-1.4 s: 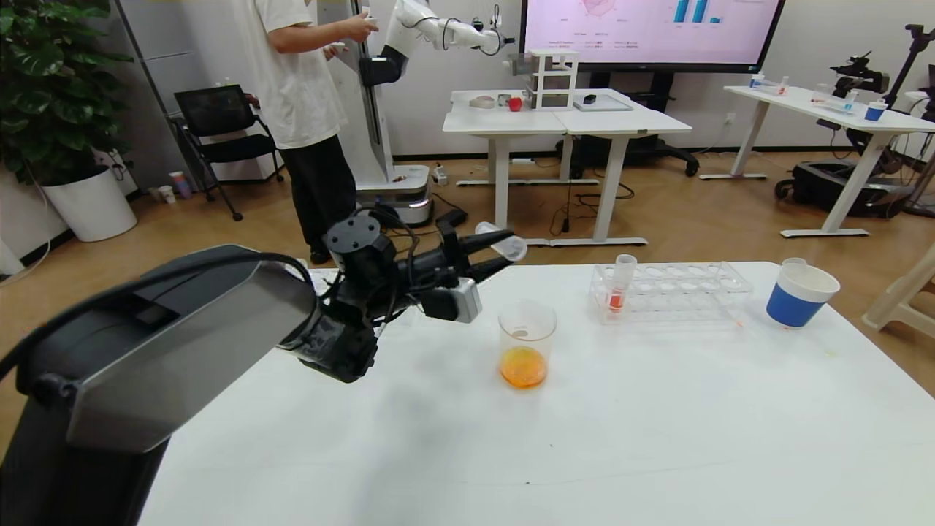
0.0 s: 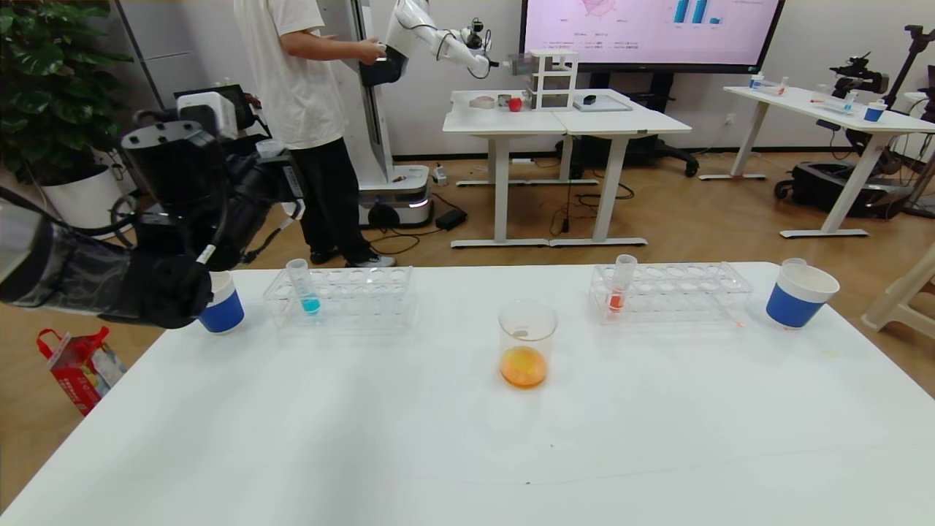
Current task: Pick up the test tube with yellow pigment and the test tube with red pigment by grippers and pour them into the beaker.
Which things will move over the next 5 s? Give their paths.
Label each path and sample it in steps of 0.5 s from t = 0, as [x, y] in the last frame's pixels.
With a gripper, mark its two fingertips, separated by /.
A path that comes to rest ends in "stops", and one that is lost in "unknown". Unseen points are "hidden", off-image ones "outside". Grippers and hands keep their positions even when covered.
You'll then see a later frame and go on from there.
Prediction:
clear empty test tube: [282, 180] [252, 207] [221, 235] [199, 262] [206, 287] [210, 297] stops
robot's left gripper: [272, 156]/[290, 154] [183, 173]/[202, 169] [180, 215]/[198, 210] [183, 243]/[200, 237] [189, 262]/[205, 257] [164, 270]/[226, 250] [162, 246]/[227, 228] [231, 195]/[295, 184] [247, 153]/[322, 146] [147, 168]/[250, 169] outside/[64, 256]

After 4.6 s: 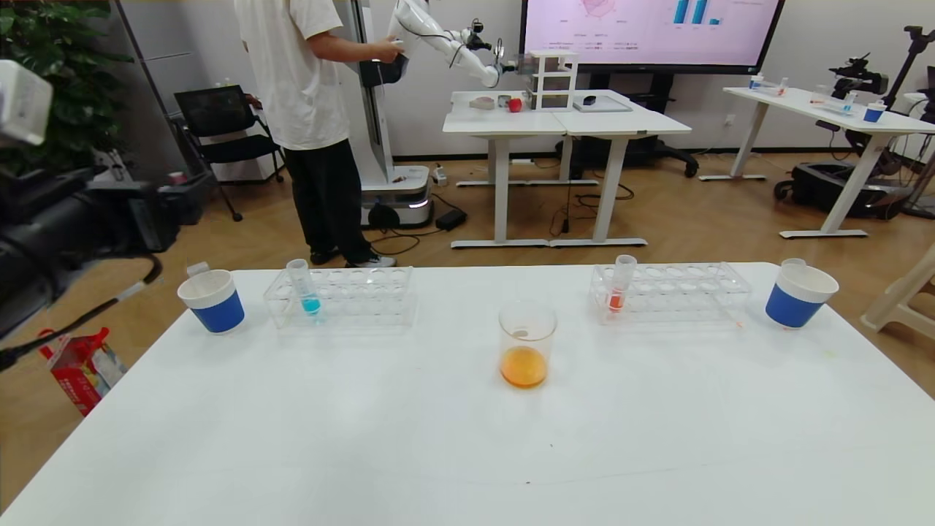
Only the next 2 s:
robot's left gripper: [109, 179]/[220, 180] outside/[13, 286] outside outside outside

